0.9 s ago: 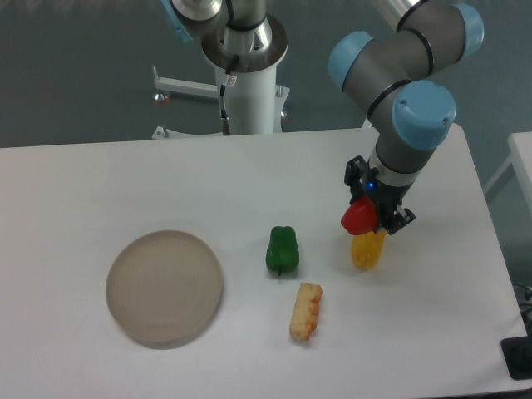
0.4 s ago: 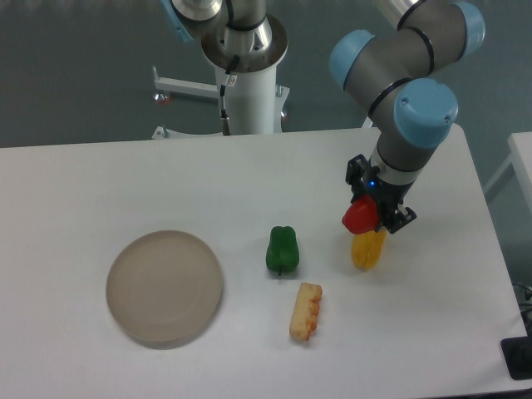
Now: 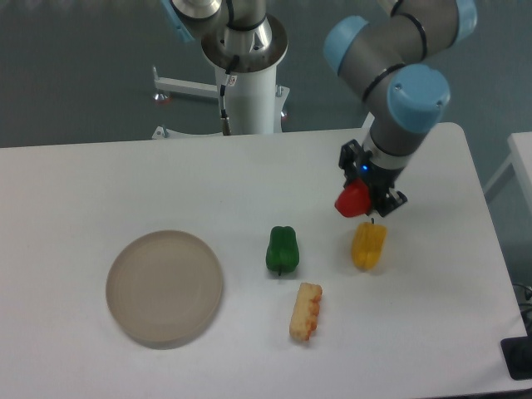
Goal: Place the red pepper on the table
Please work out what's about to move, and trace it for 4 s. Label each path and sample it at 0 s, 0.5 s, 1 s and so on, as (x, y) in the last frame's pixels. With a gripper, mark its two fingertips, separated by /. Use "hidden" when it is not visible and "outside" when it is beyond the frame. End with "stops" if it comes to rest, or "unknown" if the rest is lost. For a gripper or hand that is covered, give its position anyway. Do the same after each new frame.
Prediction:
red pepper: (354, 199) (296, 175) (254, 183) (249, 185) stops
gripper: (364, 204)/(356, 195) (301, 179)/(296, 171) (261, 188)/(257, 179) (254, 196)/(247, 178) (261, 205)/(245, 169) (293, 215)/(273, 180) (342, 232)/(315, 197) (374, 239)/(344, 203) (381, 244)/(351, 208)

